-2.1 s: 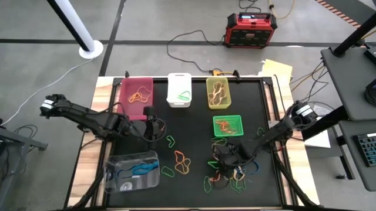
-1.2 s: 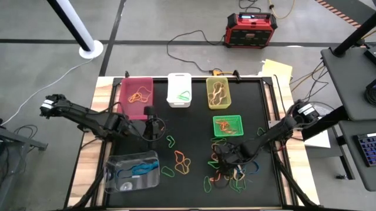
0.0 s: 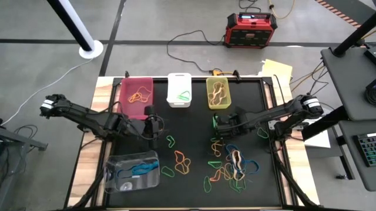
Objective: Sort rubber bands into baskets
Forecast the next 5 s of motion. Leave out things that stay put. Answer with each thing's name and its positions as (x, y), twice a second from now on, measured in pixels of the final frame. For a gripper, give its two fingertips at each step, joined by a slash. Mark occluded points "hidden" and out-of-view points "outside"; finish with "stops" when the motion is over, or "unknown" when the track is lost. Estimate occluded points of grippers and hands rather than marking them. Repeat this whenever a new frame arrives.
left gripper: (169, 128)/(169, 131) (166, 132)/(165, 139) (168, 135)/(164, 145) (170, 137)/(166, 146) (171, 138)/(167, 145) (170, 139)/(167, 144) (170, 140)/(168, 143) (172, 135)/(171, 136) (177, 118)/(175, 120) (179, 98)/(177, 99) (180, 94)/(175, 99)
right gripper: (220, 124)/(221, 130) (214, 124)/(216, 131) (210, 127)/(213, 134) (213, 128)/(216, 136) (213, 129)/(216, 136) (213, 129)/(216, 137) stops

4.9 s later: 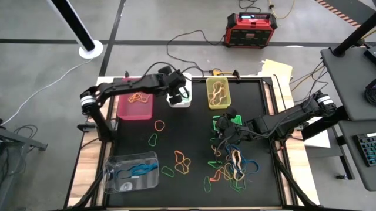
triangular green rubber band: (214, 165) (214, 165) hidden hidden hidden hidden hidden (204, 147) (186, 102) (181, 93) (178, 93)
left gripper: (182, 90)/(176, 94) (175, 111)/(171, 120) (167, 128)/(166, 135) (168, 133)/(168, 136) (168, 135)/(168, 137) (170, 137)/(170, 139) (172, 137)/(172, 139) (172, 137)/(172, 139) (164, 114)/(164, 117) (159, 107)/(163, 116) (159, 107)/(163, 116)
right gripper: (213, 129)/(216, 137) (210, 142)/(211, 151) (211, 155)/(208, 163) (212, 159)/(209, 165) (213, 161)/(210, 166) (212, 163)/(211, 165) (212, 162)/(210, 164) (206, 146)/(205, 148) (187, 102)/(186, 104) (181, 81)/(180, 83) (179, 84)/(180, 86)

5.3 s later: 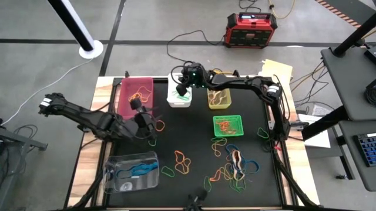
left gripper: (159, 107)/(163, 116) (159, 107)/(163, 116) (159, 107)/(163, 117) (162, 111)/(164, 120) (166, 117)/(165, 125) (165, 120)/(161, 129) (163, 122)/(159, 130) (162, 123)/(158, 130) stops
right gripper: (179, 86)/(179, 87) (178, 85)/(180, 88) (177, 85)/(181, 88) (183, 92)/(186, 97) (194, 104)/(193, 110) (196, 106)/(196, 113) stops

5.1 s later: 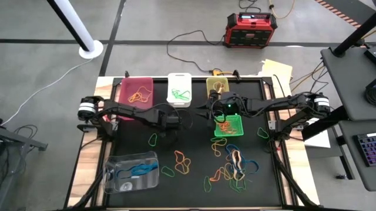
round orange rubber band: hidden hidden hidden hidden (175, 122) (176, 122) (184, 123) (203, 124) (215, 125) (222, 125) (223, 125)
left gripper: (161, 124)/(159, 129) (161, 125)/(159, 128) (160, 126)/(159, 128) (169, 122)/(168, 124) (174, 120)/(174, 122) (175, 119)/(174, 122) (175, 118)/(173, 123) (176, 117)/(173, 124) stops
right gripper: (196, 107)/(195, 114) (196, 107)/(195, 114) (196, 107)/(195, 114) (197, 110)/(197, 117) (191, 114)/(192, 121) (179, 120)/(180, 125) (184, 122)/(184, 124) (202, 122)/(203, 124) (213, 122)/(214, 124) (219, 121)/(222, 127) (222, 128)/(224, 135)

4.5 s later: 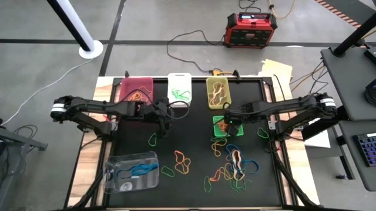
large blue rubber band: (235, 157) (235, 157) (235, 157) (235, 157) (234, 157) (230, 154) (211, 140) (194, 130) (180, 134) (160, 150) (147, 163)
left gripper: (176, 117)/(173, 124) (176, 118)/(173, 126) (176, 118)/(173, 126) (176, 118)/(173, 126) (177, 118)/(174, 126) (182, 119)/(178, 127) (189, 120)/(185, 129) (193, 122)/(188, 131) (183, 126)/(181, 130) (162, 139)/(161, 141) (148, 153)/(146, 154)
right gripper: (219, 121)/(222, 127) (222, 128)/(224, 135) (228, 148)/(230, 155) (229, 150)/(231, 155) (228, 150)/(230, 153) (225, 147)/(226, 148) (211, 136)/(211, 138) (199, 126)/(199, 129) (201, 122)/(201, 129) (201, 119)/(200, 128) (201, 118)/(200, 128)

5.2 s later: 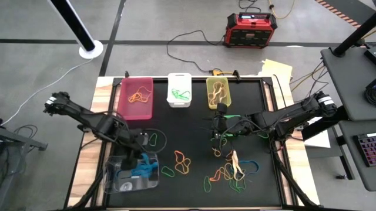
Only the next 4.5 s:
oval green rubber band: (168, 172) (168, 172) (168, 172) (168, 172) (168, 172) (168, 172) (168, 171) (168, 171) (167, 171) (170, 125)
left gripper: (146, 156)/(144, 157) (147, 161)/(145, 162) (150, 161)/(142, 165) (155, 155)/(147, 162) (155, 151)/(148, 158) (153, 136)/(150, 145) stops
right gripper: (201, 118)/(200, 128) (201, 118)/(200, 128) (201, 118)/(200, 128) (203, 120)/(201, 129) (192, 135)/(193, 145) (175, 155)/(176, 165) (172, 159)/(173, 167) (170, 163)/(170, 168) (167, 167)/(167, 169) (170, 123)/(170, 125)

